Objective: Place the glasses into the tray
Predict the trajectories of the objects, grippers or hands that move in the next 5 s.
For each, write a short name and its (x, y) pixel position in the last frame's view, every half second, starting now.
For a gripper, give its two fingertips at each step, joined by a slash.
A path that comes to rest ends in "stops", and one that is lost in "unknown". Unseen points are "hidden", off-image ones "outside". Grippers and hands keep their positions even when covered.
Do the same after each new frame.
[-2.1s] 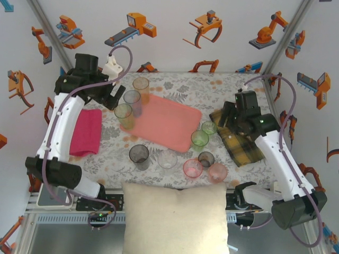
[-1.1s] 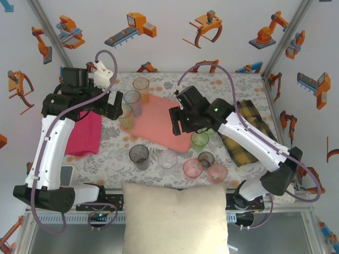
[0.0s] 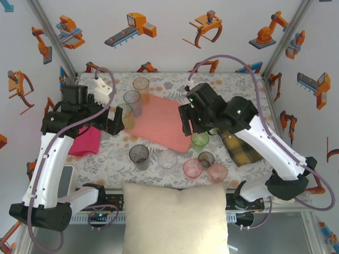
tall clear glass: (167, 160) (167, 160) (167, 160) (167, 160) (167, 160) (167, 160) (167, 160) (167, 160) (167, 159) (167, 155) (168, 139)
robot's right gripper: (184, 119)/(198, 115) (175, 129)/(188, 124) (173, 136)/(185, 132) (169, 142)/(179, 138) (168, 144)/(178, 139) (168, 146)/(175, 142) (168, 146)/(174, 142) (169, 147)/(174, 144) (171, 147)/(173, 146) (172, 144)/(174, 144) (172, 129)/(173, 128)

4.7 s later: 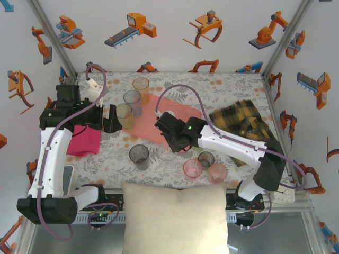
tall clear glass: (167, 152) (168, 131) (165, 119) (162, 106) (160, 101) (158, 99) stops
robot's left gripper: (104, 113)/(121, 118) (103, 111)/(120, 116) (101, 108)/(118, 113) (100, 106)/(118, 111) (101, 107)/(118, 111) (102, 107)/(118, 111) (102, 107)/(118, 111) (102, 107)/(118, 111) (102, 107)/(118, 111) (102, 107)/(118, 111) (100, 109)/(117, 115)
robot's right gripper: (171, 140)/(173, 139) (174, 116)/(176, 115) (173, 91)/(175, 91) (168, 87)/(169, 87) (165, 87)/(167, 86) (163, 88)/(164, 87) (164, 86)/(166, 85) (162, 84)/(167, 82) (162, 83)/(168, 81) (164, 77)/(171, 75) (165, 96)/(173, 94)

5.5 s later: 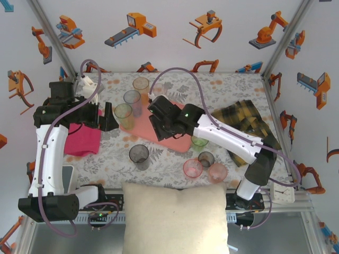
tall dark grey glass: (140, 157) (140, 157) (140, 157) (141, 157) (143, 155) (144, 148) (152, 125) (153, 115) (152, 110) stops
robot's left gripper: (101, 111)/(118, 116) (100, 111)/(117, 116) (99, 111)/(116, 115) (98, 111)/(115, 115) (98, 111)/(115, 115) (97, 111)/(114, 114) (95, 110)/(112, 114) stops
robot's right gripper: (156, 127)/(165, 123) (144, 139)/(151, 135) (141, 142)/(148, 139) (144, 142)/(149, 140) (148, 140)/(149, 140) (149, 135)/(149, 135) (160, 111)/(160, 111) (161, 99)/(161, 99) (160, 95)/(160, 95) stops

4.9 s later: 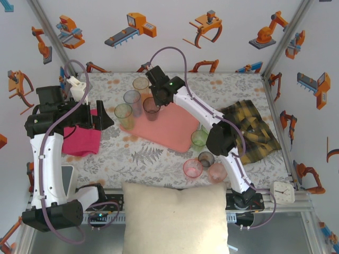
robot's right gripper: (159, 96)/(159, 96) (158, 96)/(159, 96) (158, 97)/(159, 97) (157, 97)/(159, 97) (156, 96)/(160, 95) (155, 95)/(159, 94) (154, 95)/(160, 94) (156, 96)/(162, 94) (162, 88)/(169, 86) (186, 109)/(193, 108) (201, 126)/(208, 126)

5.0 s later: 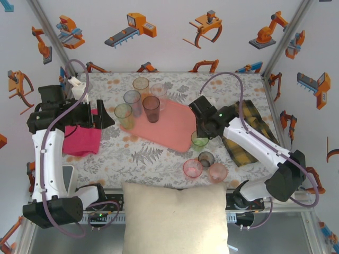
short green glass: (200, 141) (200, 141) (200, 141) (200, 141) (200, 141) (199, 140) (198, 142) (198, 143) (198, 142) (196, 135) (192, 127)
robot's right gripper: (201, 126)/(208, 126) (207, 129)/(213, 129) (206, 132)/(213, 132) (204, 132)/(211, 133) (205, 133)/(211, 134) (205, 135)/(211, 135) (207, 135)/(210, 135) (209, 135)/(209, 135) (209, 134)/(209, 134) (209, 129)/(209, 129) (204, 118)/(204, 118)

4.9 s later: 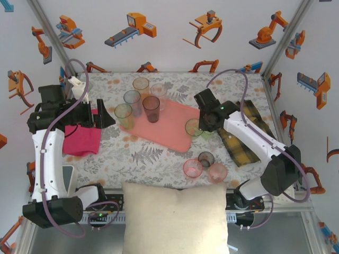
short green glass: (194, 129) (183, 122) (166, 121) (154, 123) (151, 124) (148, 125) (147, 126) stops
robot's right gripper: (206, 120)/(206, 120) (196, 112)/(196, 112) (176, 110)/(176, 110) (161, 113)/(161, 113) (157, 115)/(157, 115) (155, 114)/(155, 114) (155, 115)/(155, 115) (154, 115)/(154, 115) (152, 116)/(155, 115) (149, 116)/(155, 115) (151, 113)/(157, 112)

